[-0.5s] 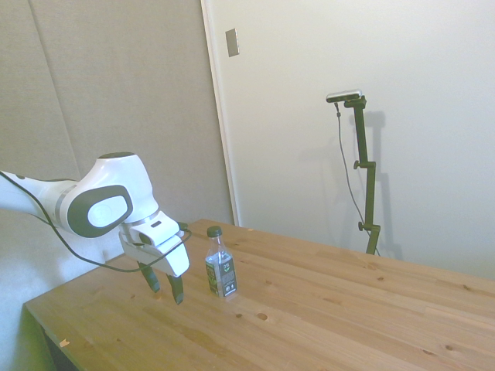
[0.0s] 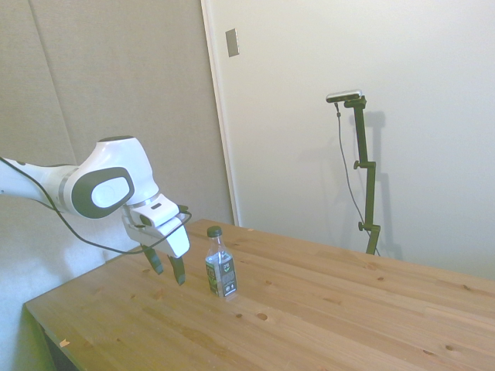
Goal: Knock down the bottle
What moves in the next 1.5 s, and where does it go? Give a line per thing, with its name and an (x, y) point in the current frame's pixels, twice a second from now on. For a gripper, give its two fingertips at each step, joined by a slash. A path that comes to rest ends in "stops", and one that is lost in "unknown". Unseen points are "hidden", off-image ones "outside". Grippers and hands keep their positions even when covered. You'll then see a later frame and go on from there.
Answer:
robot gripper: (181, 284)/(160, 273) (193, 263)/(182, 257) (205, 251)/(201, 249) (207, 245)/(207, 243)

